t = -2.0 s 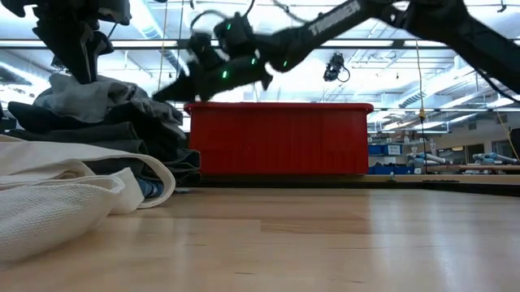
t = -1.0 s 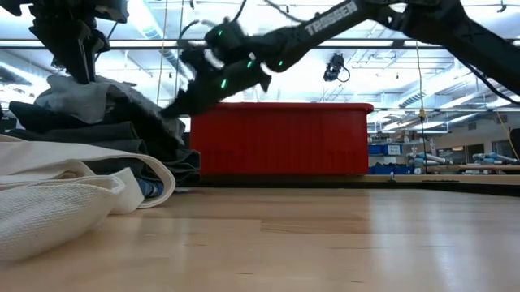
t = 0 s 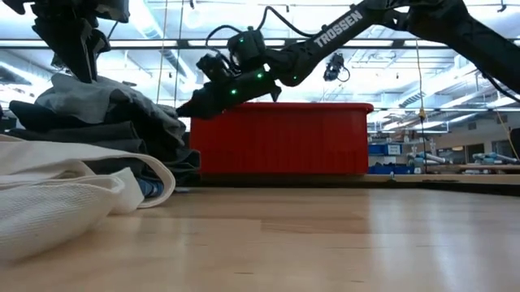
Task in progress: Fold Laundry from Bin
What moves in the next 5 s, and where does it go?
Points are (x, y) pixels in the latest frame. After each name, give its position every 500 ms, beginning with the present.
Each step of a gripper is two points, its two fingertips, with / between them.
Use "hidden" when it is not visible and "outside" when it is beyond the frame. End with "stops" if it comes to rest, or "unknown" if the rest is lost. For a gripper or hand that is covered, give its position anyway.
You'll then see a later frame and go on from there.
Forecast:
robot's left gripper: (94, 88)/(88, 85) (93, 87)/(87, 83) (93, 87)/(87, 83) (92, 87)/(86, 83) (91, 86)/(85, 82) (92, 83)/(85, 78) (130, 24)/(123, 16) (67, 80)/(62, 80) (42, 92)/(34, 91) (89, 74)/(85, 76) (92, 100)/(91, 104)
robot's right gripper: (177, 111)/(181, 109) (173, 106)/(177, 108) (193, 125)/(201, 123) (160, 106)/(160, 107) (195, 112)/(200, 112) (169, 134)/(175, 133) (179, 113)/(184, 114) (182, 104)/(189, 100) (170, 91)/(172, 93) (158, 79)/(161, 81) (155, 79)/(158, 82)

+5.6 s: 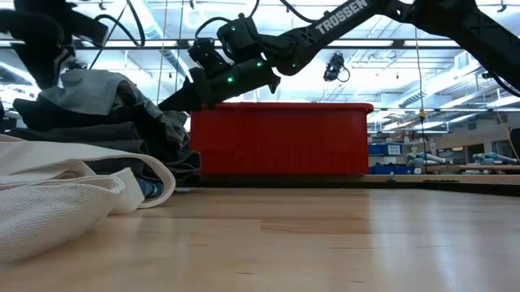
light gray shirt: (106, 99) (101, 99) (97, 98) (100, 98) (97, 97) (94, 97) (94, 97) (103, 97) (147, 97) (190, 96) (199, 95)
folded black garment: (96, 122) (96, 122) (96, 122) (96, 122) (95, 122) (94, 121) (94, 121) (103, 121) (149, 121) (194, 121) (203, 120)
folded charcoal garments: (102, 156) (102, 156) (102, 156) (102, 156) (102, 156) (102, 156) (102, 156) (111, 156) (158, 156) (206, 156) (216, 156)
folded blue plaid garment: (106, 187) (106, 187) (106, 187) (106, 187) (106, 187) (106, 187) (106, 187) (115, 187) (160, 189) (205, 192) (214, 192)
cream canvas tote bag: (65, 193) (65, 193) (65, 193) (65, 193) (65, 193) (65, 193) (65, 193) (66, 193) (71, 191) (75, 190) (76, 190)
robot's left gripper: (54, 98)/(51, 98) outside (24, 68)/(13, 57) (46, 101)/(39, 101) (128, 39)/(130, 41) (60, 116)/(59, 120) (73, 113)/(69, 115) (56, 138)/(53, 139) (85, 166)/(84, 166) (168, 173)/(168, 173) (168, 145)/(168, 146)
robot's right gripper: (162, 103)/(166, 104) (166, 108)/(168, 110) (179, 126)/(178, 129) (186, 153)/(185, 156) (180, 141)/(179, 145) (188, 141)/(187, 146) (196, 139)/(195, 143) (190, 131)/(190, 135) (208, 129)/(207, 134) (265, 75)/(261, 84) (286, 43)/(282, 54)

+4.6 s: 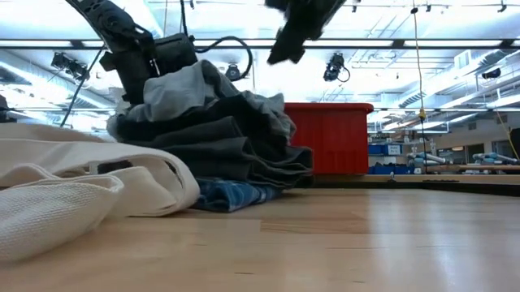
light gray shirt: (199, 96) (199, 95) (200, 95) (205, 100) (210, 103) (207, 102) (202, 101) (199, 100) (198, 100) (198, 95) (209, 81)
folded black garment: (203, 121) (203, 119) (203, 119) (210, 124) (215, 127) (215, 127) (215, 126) (215, 125) stops
folded blue plaid garment: (214, 192) (214, 192) (214, 192) (227, 189) (237, 187) stops
robot's left gripper: (177, 170)/(177, 170) (176, 132)/(176, 132) (153, 133)/(153, 133) (157, 135)/(156, 135) (157, 133)/(156, 133) (190, 129)/(190, 130) (188, 120)/(188, 121) (178, 117)/(177, 118) (182, 91)/(182, 91) (202, 100)/(202, 100) (199, 39)/(198, 39)
robot's right gripper: (274, 54)/(269, 64) (281, 53)/(279, 62) (296, 106)/(291, 113) (277, 181)/(279, 180) (292, 153)/(297, 151) (266, 99)/(268, 102) (266, 97)/(266, 99) (255, 76)/(256, 76) (235, 93)/(238, 90) (206, 80)/(212, 76) (216, 48)/(217, 48)

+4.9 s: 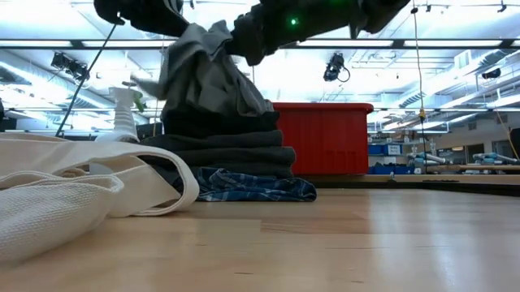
light gray shirt: (207, 78) (206, 95) (203, 101) (201, 100) (201, 101) (201, 101) (199, 103) stops
robot's left gripper: (201, 40)/(201, 40) (184, 71)/(183, 71) (179, 88)/(179, 88) (172, 118)/(171, 119) (168, 117)/(164, 127) (177, 137)/(173, 143) (193, 111)/(193, 112) (174, 131)/(173, 136) (185, 98)/(184, 112) (138, 126)/(133, 136) (162, 84)/(162, 94)
robot's right gripper: (213, 49)/(215, 48) (243, 118)/(244, 116) (260, 70)/(262, 70) (263, 95)/(265, 95) (264, 103)/(267, 102) (262, 99)/(264, 99) (260, 98)/(262, 98) (261, 99)/(264, 99) (260, 95)/(263, 93) (252, 85)/(255, 84) (251, 119)/(254, 113)

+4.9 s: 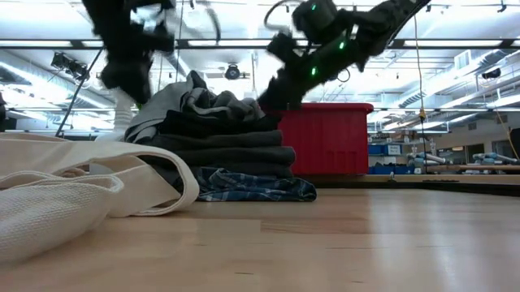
light gray shirt: (196, 105) (196, 105) (204, 99) (207, 101) (210, 101) (208, 101) (208, 101) (207, 100) (226, 89) (224, 99) (219, 98)
robot's left gripper: (151, 103)/(148, 113) (173, 64)/(174, 71) (181, 58)/(183, 65) (185, 61)/(186, 65) (186, 61)/(187, 64) (186, 62)/(186, 65) (188, 61)/(188, 63) (187, 62)/(187, 65) (185, 64)/(185, 67) (188, 61)/(188, 64) (181, 100)/(178, 105)
robot's right gripper: (249, 109)/(252, 105) (246, 116)/(250, 109) (257, 85)/(258, 84) (265, 117)/(268, 113) (300, 102)/(306, 94) (266, 109)/(269, 104) (232, 97)/(233, 89) (229, 101)/(229, 100) (265, 45)/(265, 44) (278, 104)/(277, 104) (281, 90)/(281, 87)

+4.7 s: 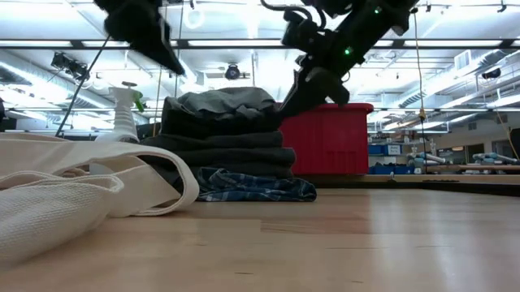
light gray shirt: (223, 103) (217, 95) (211, 87) (212, 93) (214, 112) (212, 109) (213, 109) (213, 108) (210, 102) (202, 101) (203, 107)
robot's left gripper: (185, 73)/(183, 74) (186, 107)/(184, 114) (194, 106)/(193, 106) (180, 71)/(180, 71) (178, 86)/(166, 84) (148, 84)/(141, 84) (165, 125)/(164, 129) (187, 98)/(187, 98) (192, 89)/(192, 90) (196, 98)/(197, 98) (181, 84)/(181, 97)
robot's right gripper: (281, 117)/(281, 115) (279, 86)/(278, 83) (283, 91)/(283, 88) (278, 85)/(278, 82) (277, 85)/(277, 83) (285, 98)/(283, 99) (278, 89)/(276, 90) (282, 92)/(280, 93) (282, 90)/(279, 90) stops

